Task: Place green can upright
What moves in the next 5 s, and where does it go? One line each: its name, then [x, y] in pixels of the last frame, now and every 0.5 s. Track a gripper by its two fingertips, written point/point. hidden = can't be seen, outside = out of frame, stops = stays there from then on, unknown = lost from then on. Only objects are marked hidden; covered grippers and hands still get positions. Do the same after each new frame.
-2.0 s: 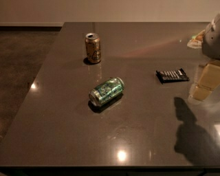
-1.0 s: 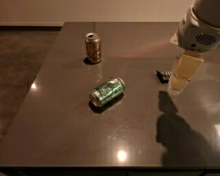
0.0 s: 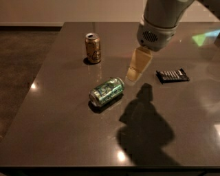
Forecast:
robot gripper: [130, 83]/[156, 46] [118, 78]/[154, 51] [109, 77]/[152, 55] [103, 76]/[150, 57] [101, 76]/[150, 60] [96, 75]/[146, 63] [90, 74]/[142, 65] [86, 74]/[140, 73] [86, 76]/[138, 84] [87, 77]/[137, 90] [88, 79]/[136, 95]

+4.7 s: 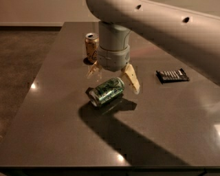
green can: [107, 92] [107, 92] [107, 92] [105, 92] [104, 87] [103, 80] [102, 75] [101, 72] [102, 70] stops
robot gripper: [88, 77]/[137, 92] [88, 79]/[135, 97] [92, 82]/[129, 100] [97, 83]/[121, 97] [97, 80]/[117, 91] [96, 75]/[116, 83] [92, 72]/[114, 75] [90, 70]/[112, 69] [89, 69]/[109, 65] [89, 67]/[106, 61] [89, 67]/[105, 60]

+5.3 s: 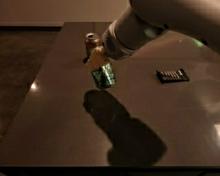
green can: [101, 69] [103, 69] [105, 70] [105, 72] [104, 74] [103, 75] [102, 75] [101, 77] [100, 79] [100, 81] [101, 81]
robot gripper: [88, 67]/[104, 59] [90, 68]/[106, 59] [93, 69]/[107, 59] [93, 71]/[107, 60] [92, 74]/[107, 62] [91, 74]/[107, 62] [90, 74]/[108, 62] [90, 76]/[107, 64] [89, 79]/[107, 66] [89, 81]/[108, 68] [90, 81]/[109, 68]

